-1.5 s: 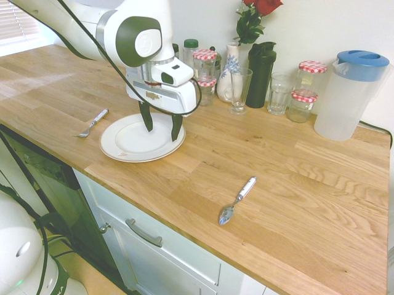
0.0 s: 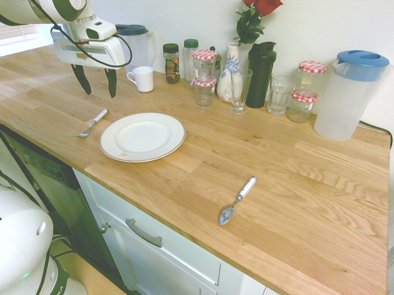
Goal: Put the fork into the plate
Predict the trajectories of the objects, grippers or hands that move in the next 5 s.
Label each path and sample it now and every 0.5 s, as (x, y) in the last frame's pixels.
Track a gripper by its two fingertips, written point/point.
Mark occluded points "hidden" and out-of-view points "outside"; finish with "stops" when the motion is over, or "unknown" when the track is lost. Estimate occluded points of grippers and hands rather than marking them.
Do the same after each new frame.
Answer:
white-handled fork: (94, 124) (94, 124) (94, 124) (94, 124) (94, 124) (94, 121) (95, 118) (96, 115) (110, 114) (124, 113) (134, 115)
gripper: (113, 95)/(91, 91) (105, 104)/(83, 100) (103, 114)/(83, 109) (108, 115)/(88, 110) (105, 117)/(92, 114) (100, 119)/(93, 117) (97, 117)/(97, 117) (101, 104)/(101, 104) (107, 95)/(106, 94) (123, 92)/(123, 92) (144, 102)/(144, 102)

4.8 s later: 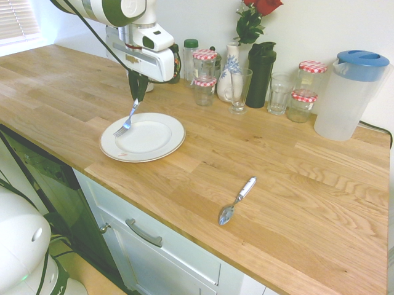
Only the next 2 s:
white-handled fork: (132, 112) (138, 120) (138, 125) (140, 129) (142, 132)
gripper: (138, 97)/(138, 97) (147, 107)/(146, 106) (146, 115)/(146, 115) (148, 120)/(148, 119) (151, 126)/(151, 126)

